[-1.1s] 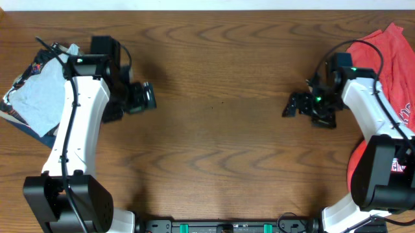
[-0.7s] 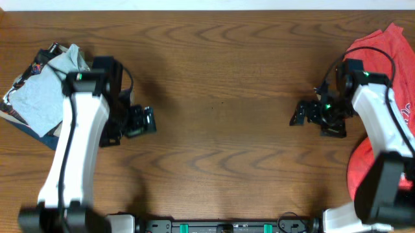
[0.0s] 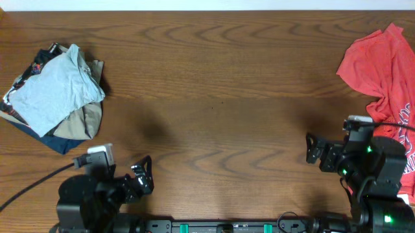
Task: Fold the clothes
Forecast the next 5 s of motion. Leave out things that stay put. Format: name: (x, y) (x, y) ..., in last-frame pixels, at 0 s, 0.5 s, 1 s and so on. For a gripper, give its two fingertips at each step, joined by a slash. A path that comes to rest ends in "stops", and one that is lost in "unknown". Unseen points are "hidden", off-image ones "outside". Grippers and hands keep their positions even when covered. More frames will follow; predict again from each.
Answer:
robot's left gripper: (117, 160)/(149, 157) (116, 161)/(149, 158) (117, 162)/(149, 158) (117, 162)/(149, 159) (117, 162)/(149, 159) (117, 162)/(149, 159) (117, 162)/(149, 159) (108, 160)/(141, 156) (111, 134)/(144, 132) stops
robot's right gripper: (308, 134)/(343, 137) (308, 140)/(342, 144) (304, 136)/(341, 133) (290, 136)/(325, 126) stops

